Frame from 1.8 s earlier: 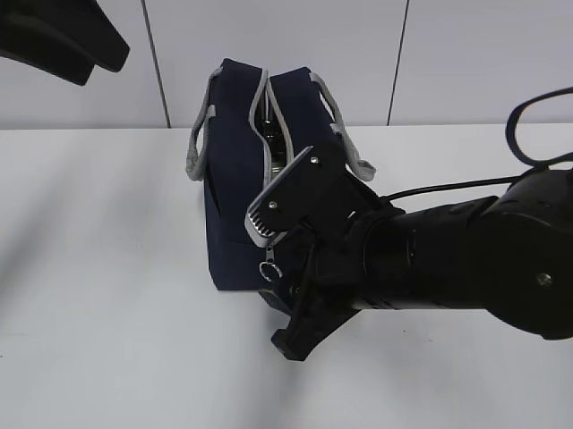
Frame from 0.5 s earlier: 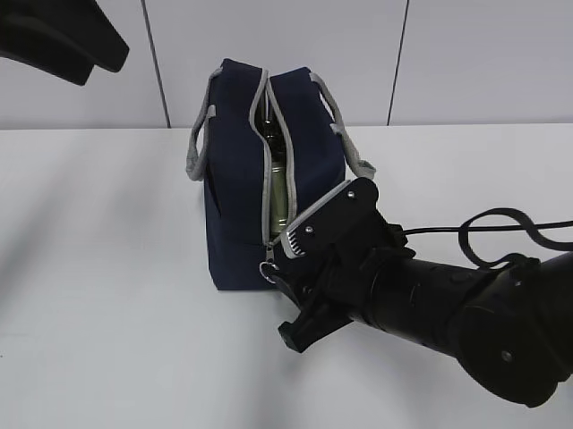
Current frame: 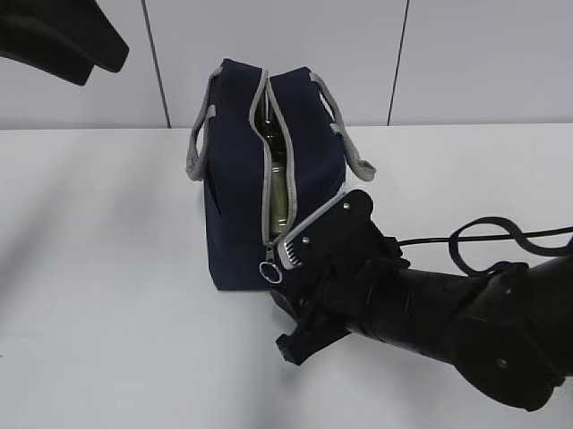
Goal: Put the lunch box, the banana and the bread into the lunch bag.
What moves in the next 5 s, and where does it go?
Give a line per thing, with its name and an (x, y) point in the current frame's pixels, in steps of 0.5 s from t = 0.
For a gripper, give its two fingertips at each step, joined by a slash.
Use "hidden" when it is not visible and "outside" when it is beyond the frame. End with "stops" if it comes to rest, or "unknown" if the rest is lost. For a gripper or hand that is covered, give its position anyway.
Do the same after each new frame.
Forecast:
navy lunch bag: (272, 177) (272, 177) (272, 177) (272, 177) (272, 177) (272, 177) (272, 177) (272, 177) (269, 176) (265, 176) (258, 178)
robot's left gripper: (92, 73)/(120, 62) (92, 73)/(120, 62) (92, 73)/(120, 62) (92, 73)/(120, 62) (93, 72)/(120, 62) (93, 72)/(120, 62) (93, 72)/(120, 62) (93, 71)/(120, 61) (99, 80)/(127, 70) (110, 87)/(134, 82) (138, 139)/(157, 136)
robot's right gripper: (276, 293)/(301, 268) (283, 286)/(304, 262) (268, 301)/(285, 278) (263, 288)/(275, 271) (263, 287)/(274, 273) (266, 273)/(270, 269) (269, 269)/(269, 269) (269, 266)/(269, 266) (261, 241)/(261, 241) (247, 210)/(247, 210) (233, 175)/(233, 175)

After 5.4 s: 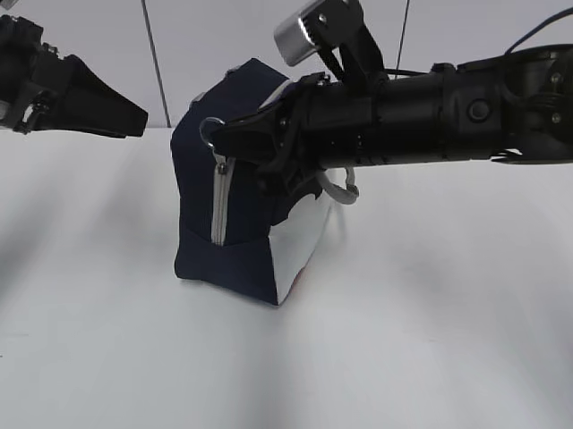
navy lunch bag: (252, 181) (253, 181) (257, 177) (256, 172) (256, 173) (257, 173) (256, 171) (255, 172) (256, 178) (261, 184) (263, 188)
robot's left gripper: (133, 129)/(146, 127) (149, 135)/(161, 135) (163, 147)/(173, 147) (172, 138)/(181, 139) (189, 153)/(200, 154) (197, 158)/(204, 159) (200, 157)/(200, 157) (201, 155)/(201, 155) (196, 177)/(196, 177) (208, 199)/(208, 199) (210, 202)/(210, 202)
robot's right gripper: (220, 137)/(220, 137) (227, 125)/(227, 125) (242, 102)/(242, 102) (238, 86)/(238, 86) (238, 87)/(238, 87) (238, 87)/(238, 87) (238, 87)/(238, 87) (244, 49)/(244, 49) (252, 33)/(252, 33) (262, 25)/(262, 25) (259, 33)/(259, 33)

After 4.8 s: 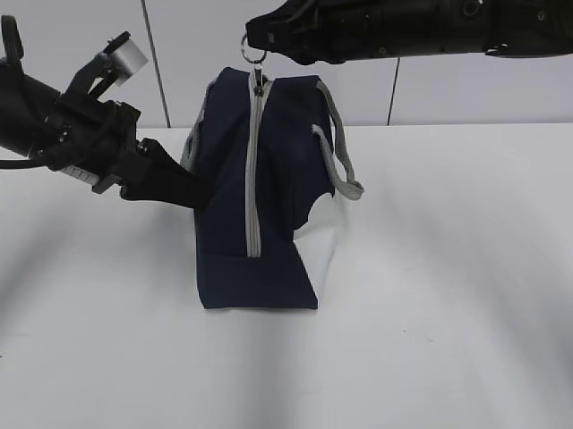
robot's left gripper: (210, 202)/(210, 202) (208, 205)/(208, 205) (209, 202)/(209, 202) (211, 195)/(211, 195) (212, 194)/(212, 194) (211, 194)/(211, 194) (212, 194)/(212, 194) (216, 188)/(216, 188) stops
robot's right gripper: (261, 31)/(261, 31) (257, 34)/(257, 34) (255, 27)/(255, 27) (255, 5)/(255, 5) (260, 8)/(260, 8) (264, 12)/(264, 12) (269, 12)/(269, 12) (269, 28)/(269, 28) (288, 35)/(288, 35) (281, 37)/(281, 37) (281, 54)/(281, 54)

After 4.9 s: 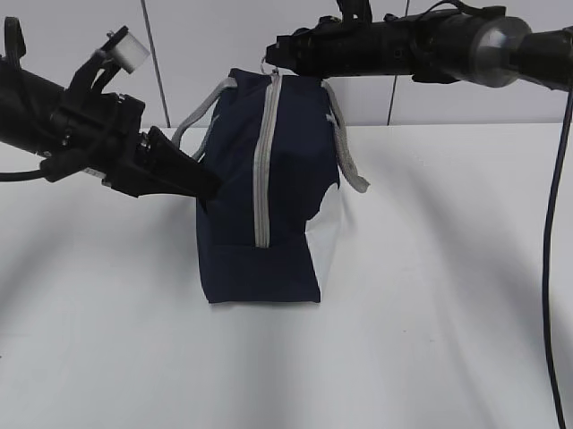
robot's left gripper: (219, 189)/(219, 189) (221, 188)/(221, 188) (211, 145)/(220, 141) (178, 69)/(193, 54) (222, 73)/(235, 60) (227, 84)/(245, 70) (234, 83)/(253, 70) (244, 82)/(247, 80) (256, 85)/(257, 84) (254, 78)/(255, 78) (260, 78)/(261, 77)
robot's right gripper: (280, 53)/(280, 53) (275, 48)/(275, 48) (278, 53)/(278, 53) (279, 55)/(279, 55) (279, 55)/(279, 55) (279, 55)/(279, 55) (279, 55)/(279, 55) (280, 55)/(280, 55) (277, 41)/(277, 41) (280, 41)/(280, 41) (285, 54)/(285, 54)

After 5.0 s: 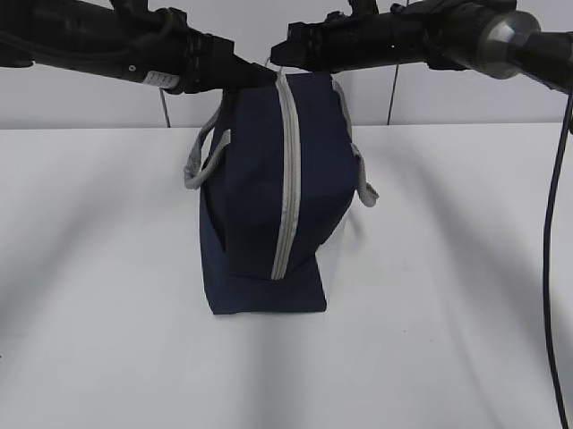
robot's left gripper: (260, 78)/(261, 77) (259, 71)/(260, 70) (261, 72)/(262, 71) (250, 65)/(262, 64) (199, 59)/(231, 49) (133, 59)/(168, 53) (80, 95)/(114, 95) (18, 74)/(53, 73) outside outside outside
robot's right gripper: (285, 54)/(285, 54) (294, 64)/(294, 64) (294, 93)/(294, 93) (286, 64)/(296, 69) (284, 7)/(305, 14) outside (410, 6)/(445, 4) (476, 90)/(516, 81) (507, 110)/(549, 96) (518, 141)/(560, 124) (515, 153)/(556, 135)

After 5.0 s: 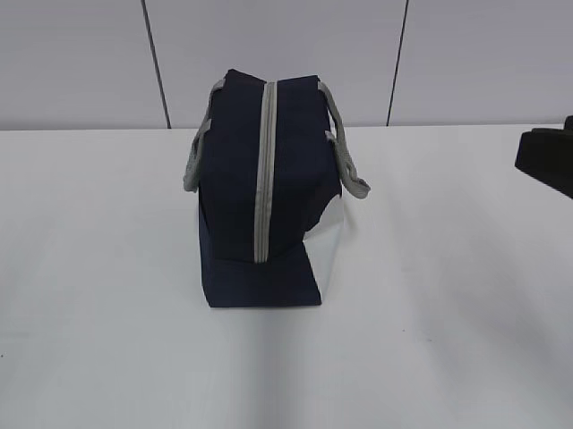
robot's right gripper: (514, 153)/(555, 135) (515, 152)/(557, 134) outside (546, 197)/outside (545, 206)/outside outside outside outside stops

